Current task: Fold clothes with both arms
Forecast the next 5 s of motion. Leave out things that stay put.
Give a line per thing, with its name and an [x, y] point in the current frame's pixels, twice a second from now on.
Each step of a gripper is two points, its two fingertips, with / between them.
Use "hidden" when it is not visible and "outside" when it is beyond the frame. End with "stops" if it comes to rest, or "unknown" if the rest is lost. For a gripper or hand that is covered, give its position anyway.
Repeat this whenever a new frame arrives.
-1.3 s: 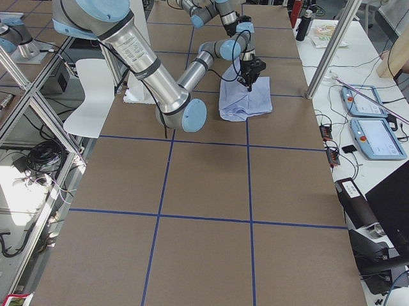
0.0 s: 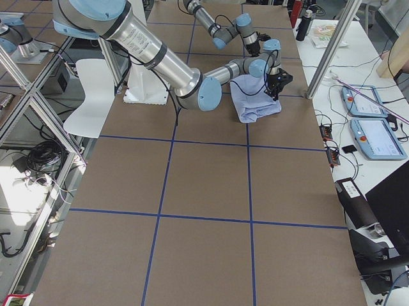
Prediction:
robot's left gripper: [262, 71]/[262, 71] [264, 65]/[268, 66] [266, 55]/[268, 56] [258, 40]/[258, 41] [256, 19]/[253, 23] [251, 2]/[245, 8] outside outside stops
robot's right gripper: [276, 100]/[275, 101] [285, 99]/[282, 101] [298, 99]/[288, 108] [296, 119]/[289, 131] [283, 151]/[280, 168] [259, 181]/[257, 202] [229, 190]/[226, 211] [222, 192]/[219, 214] stops

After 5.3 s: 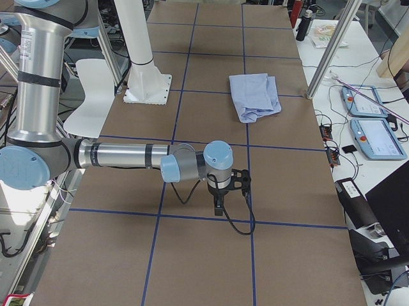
robot's right gripper: [219, 190]/[219, 212] [217, 192]/[216, 214] [217, 188]/[216, 210] [217, 187]/[216, 209] [218, 187]/[218, 208] [222, 186]/[222, 208] [223, 186]/[222, 207] [225, 183]/[224, 205] [225, 185]/[225, 207] [224, 187]/[225, 208] [222, 183]/[223, 204]

